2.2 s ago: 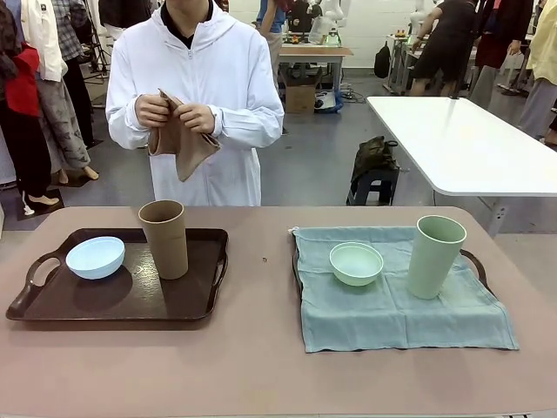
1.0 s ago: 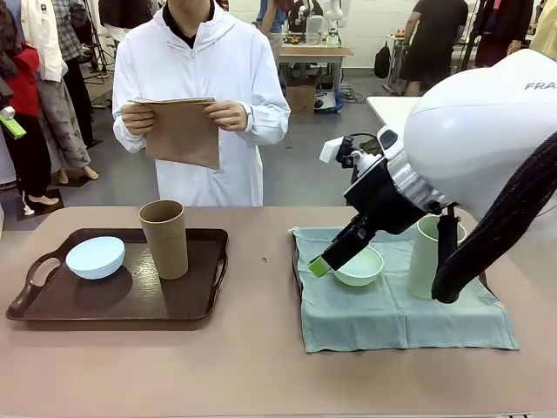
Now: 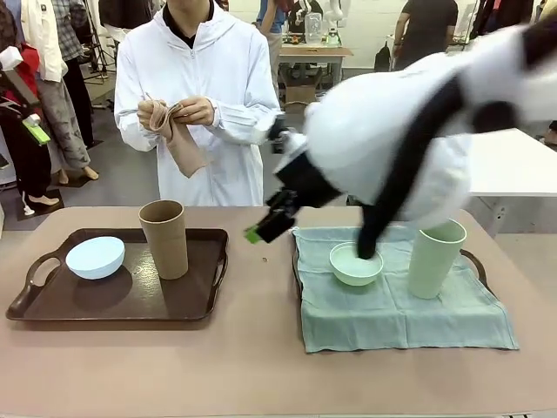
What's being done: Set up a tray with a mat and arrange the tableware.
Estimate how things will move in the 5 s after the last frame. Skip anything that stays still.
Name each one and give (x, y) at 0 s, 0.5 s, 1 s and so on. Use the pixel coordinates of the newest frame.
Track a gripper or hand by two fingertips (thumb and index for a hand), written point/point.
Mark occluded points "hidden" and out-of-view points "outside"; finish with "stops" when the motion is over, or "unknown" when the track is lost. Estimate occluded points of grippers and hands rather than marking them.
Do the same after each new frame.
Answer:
tan cloth mat: (176, 137) (174, 138) (175, 140) (175, 144) (175, 147) (176, 146) (179, 141) (181, 144) (176, 150) (178, 156) (181, 161)
hand on the left: (158, 102)/(162, 105) (158, 102)/(162, 106) (161, 104)/(161, 108) (152, 107)/(153, 113) (127, 111)/(134, 118) (109, 109)/(114, 118) (101, 104)/(104, 111) (107, 93)/(112, 105) (134, 82)/(139, 91) (157, 90)/(162, 98) (172, 101)/(178, 110)
hand on the right: (181, 102)/(173, 107) (180, 103)/(172, 109) (182, 106)/(175, 111) (190, 109)/(182, 115) (206, 113)/(197, 119) (231, 115)/(222, 122) (256, 109)/(248, 117) (257, 124)/(249, 132) (242, 169)/(234, 179) (211, 145)/(203, 152) (182, 110)/(175, 116)
robot's left gripper: (44, 144)/(7, 167) (53, 182)/(13, 195) (65, 188)/(29, 198) (71, 187)/(37, 195) (71, 191)/(36, 196) (75, 204)/(42, 209) (75, 217)/(42, 223) (76, 218)/(43, 224) (85, 224)/(52, 228) (93, 234)/(61, 237) (87, 243)/(55, 244)
robot's right gripper: (268, 207)/(249, 237) (215, 203)/(200, 232) (219, 189)/(199, 212) (219, 189)/(199, 212) (216, 204)/(200, 226) (221, 216)/(212, 236) (204, 219)/(196, 242) (207, 219)/(198, 243) (205, 227)/(199, 250) (190, 239)/(183, 263) (185, 238)/(178, 261)

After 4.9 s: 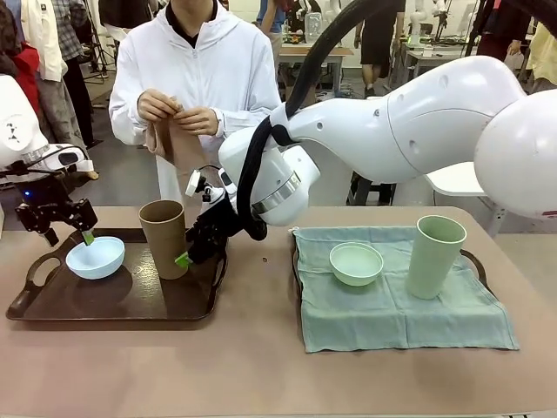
light blue bowl: (95, 258) (95, 258) (95, 258) (100, 254) (104, 243) (94, 229) (61, 180) (54, 169) stops
tall brown cup: (165, 238) (165, 236) (163, 234) (163, 233) (159, 221) (148, 192) (137, 121) (137, 107) stops
tan cloth mat: (181, 161) (181, 164) (182, 169) (182, 170) (181, 171) (181, 174) (186, 165) (175, 161) (144, 194) (122, 238) (115, 266)
hand on the left: (174, 100)/(180, 109) (171, 104)/(172, 113) (173, 108)/(169, 118) (173, 111)/(169, 120) (168, 110)/(164, 120) (154, 110)/(151, 119) (120, 98)/(122, 107) (93, 94)/(95, 105) (49, 157)/(54, 171) (16, 222)/(17, 239) (19, 246)/(14, 261)
hand on the right: (182, 111)/(174, 116) (185, 110)/(178, 115) (187, 111)/(180, 115) (185, 113)/(178, 118) (189, 113)/(182, 119) (198, 114)/(193, 122) (237, 103)/(230, 112) (239, 105)/(233, 115) (222, 165)/(216, 176) (210, 236)/(204, 247) (208, 262)/(204, 271)
robot's left gripper: (87, 242)/(56, 243) (91, 252)/(60, 252) (87, 263)/(78, 263) (88, 255)/(87, 255) (88, 251)/(87, 251) (76, 232)/(74, 232) (39, 173)/(37, 173) stops
robot's right gripper: (186, 238)/(179, 261) (178, 237)/(170, 260) (170, 238)/(164, 255) (169, 239)/(164, 255) (165, 245)/(164, 249) (158, 198)/(150, 218) (155, 122)/(142, 145) stops

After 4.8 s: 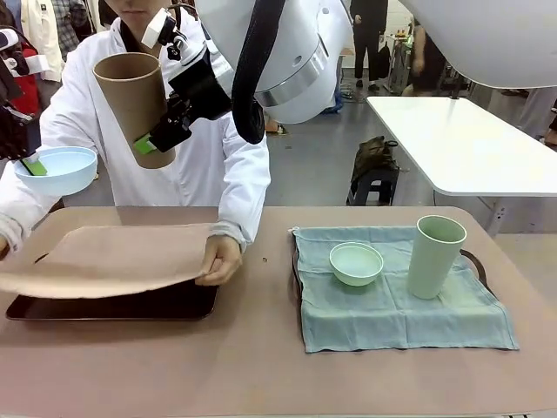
light blue bowl: (55, 171) (55, 171) (55, 171) (56, 172) (62, 188) (81, 228) (89, 245) (90, 247) (98, 261) (102, 263) (104, 262)
tall brown cup: (137, 108) (137, 108) (137, 108) (137, 110) (140, 130) (152, 195) (164, 228) (167, 232) (172, 241) (175, 245) (176, 247)
tan cloth mat: (113, 261) (117, 274) (121, 286) stops
hand on the left: (4, 252)/(0, 270) (41, 238)/(34, 249) (78, 224)/(69, 227) (97, 201)/(88, 205) (166, 206)/(160, 214) outside outside outside outside outside outside
hand on the right: (204, 273)/(197, 282) (215, 247)/(215, 255) (225, 222)/(233, 227) (248, 193)/(246, 203) (262, 206)/(267, 213) outside outside outside outside outside outside
robot's left gripper: (41, 176)/(39, 176) (41, 176)/(39, 176) (41, 176)/(39, 176) (41, 176)/(39, 176) (46, 189)/(44, 190) (64, 228)/(63, 228) (73, 247)/(72, 247) (73, 249)/(72, 249) (81, 264)/(80, 263) (91, 262)/(84, 262) (100, 257)/(72, 258)
robot's right gripper: (154, 124)/(141, 148) (154, 124)/(141, 148) (154, 124)/(141, 148) (154, 124)/(141, 148) (155, 138)/(143, 161) (161, 204)/(153, 227) (172, 235)/(165, 257) (177, 240)/(170, 261) (181, 247)/(175, 268) (181, 250)/(175, 272) (184, 245)/(179, 271)

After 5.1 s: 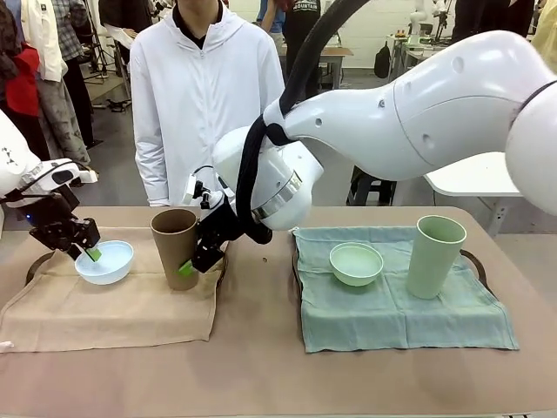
robot's left gripper: (94, 258)/(80, 259) (87, 244)/(63, 245) (75, 217)/(51, 215) (73, 204)/(44, 201) (72, 204)/(42, 201) (71, 205)/(41, 201) (71, 205)/(41, 201) (48, 206)/(23, 208) (26, 199)/(9, 212) outside outside
robot's right gripper: (188, 243)/(182, 270) (223, 242)/(214, 269) (276, 211)/(247, 229) (301, 196)/(249, 209) (299, 196)/(247, 208) (300, 196)/(248, 209) (299, 196)/(248, 209) (326, 188)/(274, 190) (453, 173)/(404, 151) (543, 174)/(510, 135) outside/(544, 138)

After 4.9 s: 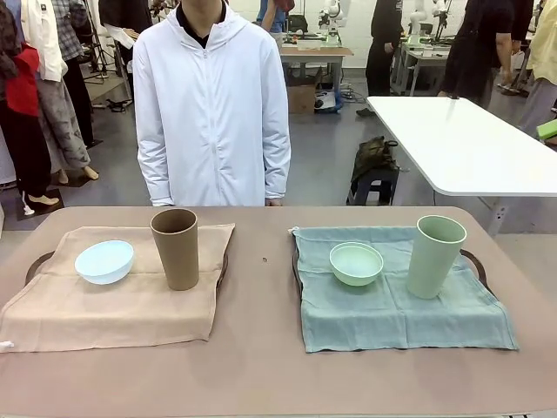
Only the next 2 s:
robot's right gripper: outside/(539, 137) outside/(548, 147) outside/(541, 153) stops

